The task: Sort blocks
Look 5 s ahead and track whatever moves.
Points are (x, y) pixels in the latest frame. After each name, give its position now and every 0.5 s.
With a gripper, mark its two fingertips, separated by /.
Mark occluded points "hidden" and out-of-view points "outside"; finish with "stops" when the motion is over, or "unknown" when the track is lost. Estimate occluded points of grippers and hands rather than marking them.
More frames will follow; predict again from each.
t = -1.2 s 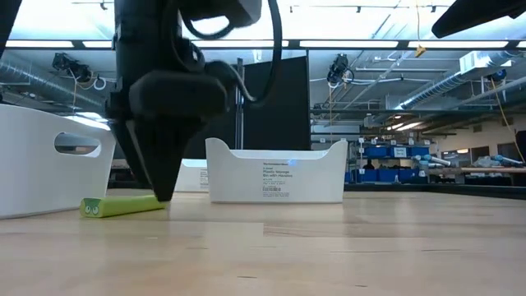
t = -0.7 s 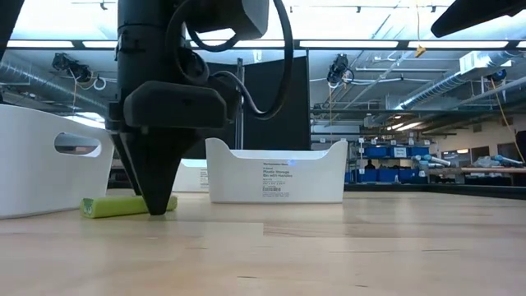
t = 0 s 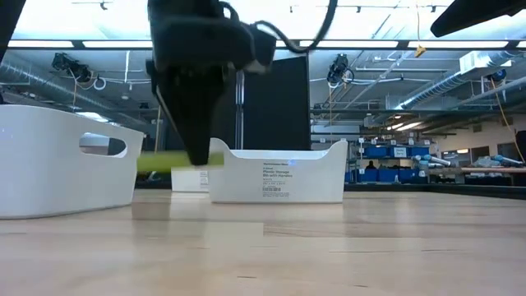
green rectangular block: (179, 161) (204, 112) (224, 113) hidden hidden hidden hidden hidden hidden hidden hidden
robot's left gripper: (196, 165)/(199, 167) (220, 62)/(224, 64) (227, 118)/(230, 118) (207, 110)/(220, 111) (175, 18)/(177, 13) (158, 46)/(158, 46) (140, 63)/(140, 63) (130, 55)/(130, 55) (130, 72)/(130, 72) (131, 83)/(131, 83) (132, 85)/(131, 84)
robot's right gripper: (432, 38)/(432, 38) (430, 36)/(430, 36) (416, 32)/(415, 33) (382, 29)/(382, 29) (342, 10)/(342, 10) (349, 48)/(349, 48) (420, 73)/(419, 74) (435, 64)/(434, 64) stops

